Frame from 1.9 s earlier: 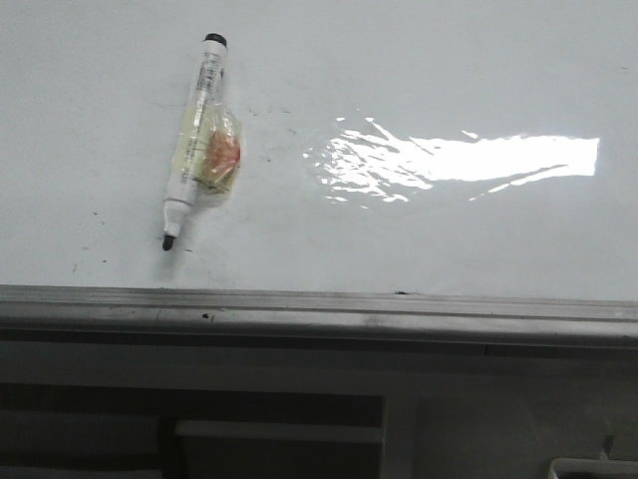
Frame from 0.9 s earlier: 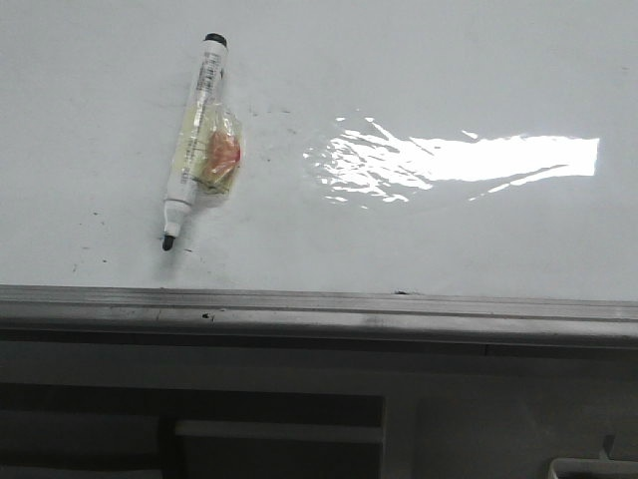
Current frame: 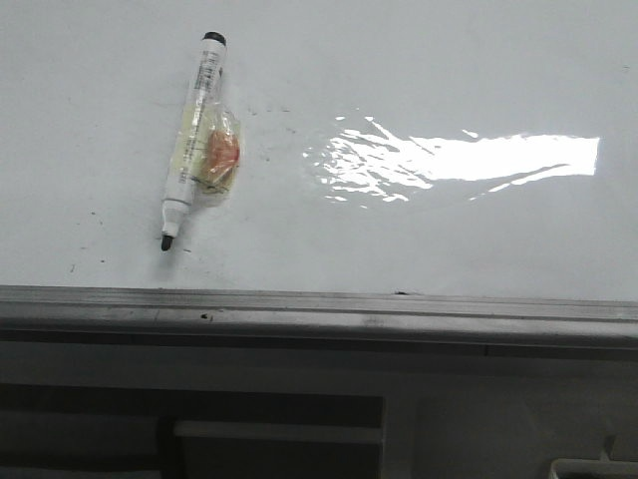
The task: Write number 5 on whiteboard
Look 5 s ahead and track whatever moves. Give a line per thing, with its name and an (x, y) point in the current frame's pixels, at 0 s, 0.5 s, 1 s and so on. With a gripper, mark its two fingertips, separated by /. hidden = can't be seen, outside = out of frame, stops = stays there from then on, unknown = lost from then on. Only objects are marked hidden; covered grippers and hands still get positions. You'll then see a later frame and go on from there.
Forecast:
white marker with taped red magnet: (195, 142) (195, 142) (195, 142) (195, 142) (229, 112) (278, 100) (350, 117) (369, 121) (399, 130) (429, 139) (472, 92)
left gripper: outside outside (16, 104)/(0, 125) (202, 176)/(159, 172) (230, 169)/(191, 152) (271, 174)/(236, 138) (330, 195)/(304, 135) (335, 192)/(310, 129) (287, 141)/(260, 86) (239, 90)/(209, 43) outside
right gripper: outside outside outside outside outside outside (385, 98)/(401, 72) (354, 126)/(372, 100) (377, 146)/(392, 118) (400, 166)/(413, 136) (458, 108)/(468, 84)

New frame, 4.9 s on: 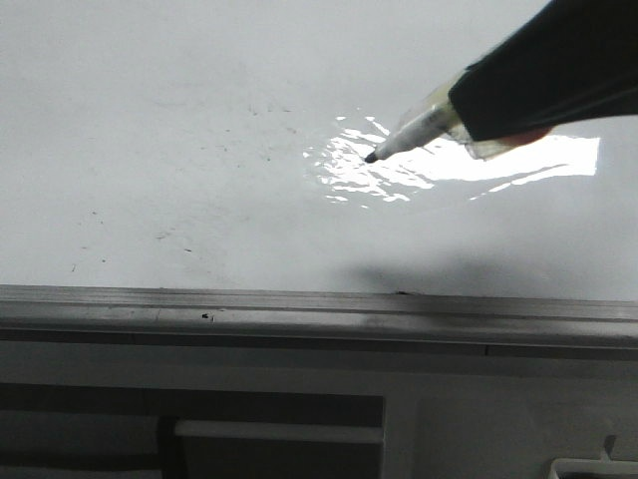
white marker with taped red magnet: (475, 101) (463, 57) (474, 66) (482, 84) (492, 133) (556, 157) (535, 114) (513, 72) (485, 68) (478, 81) (550, 77)
right gripper: (462, 118)/(471, 92) (445, 70)/(457, 52) (457, 81)/(469, 62) (465, 99)/(477, 79) (478, 144)/(489, 123) (541, 171)/(552, 149) (518, 128)/(530, 108) (496, 86)/(508, 66) (469, 83)/(481, 63) (462, 95)/(474, 75) (536, 91)/(547, 71)

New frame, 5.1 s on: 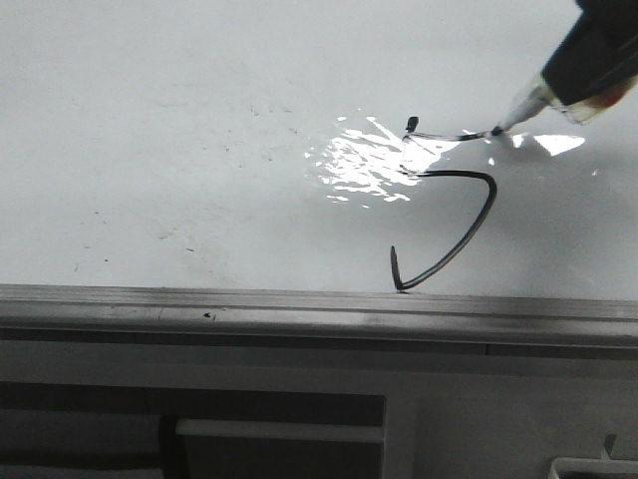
white marker with taped red magnet: (568, 76) (447, 73) (325, 70) (320, 87) (316, 105) (310, 117) (304, 126) (297, 129) (285, 106) (282, 92) (289, 106)
left gripper: outside outside (140, 148)/(135, 42) (207, 178)/(191, 78) (275, 209)/(247, 115) (311, 203)/(282, 148) (325, 171)/(304, 178) (335, 139)/(319, 197) (327, 103)/(311, 172) (323, 71)/(312, 151) (325, 47)/(302, 123)
right gripper: (554, 90)/(565, 70) (433, 94)/(445, 67) (312, 98)/(324, 65) (305, 125)/(316, 86) (297, 152)/(307, 106) outside outside outside outside outside outside

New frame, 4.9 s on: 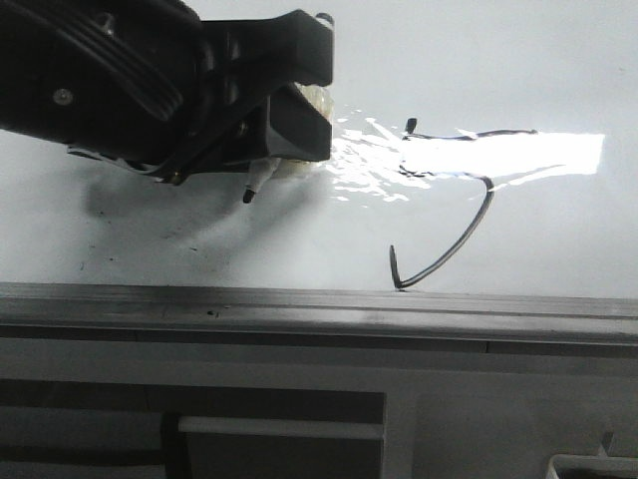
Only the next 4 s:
left gripper: (329, 56)/(326, 140) (311, 10)/(204, 54) outside outside outside outside outside outside outside

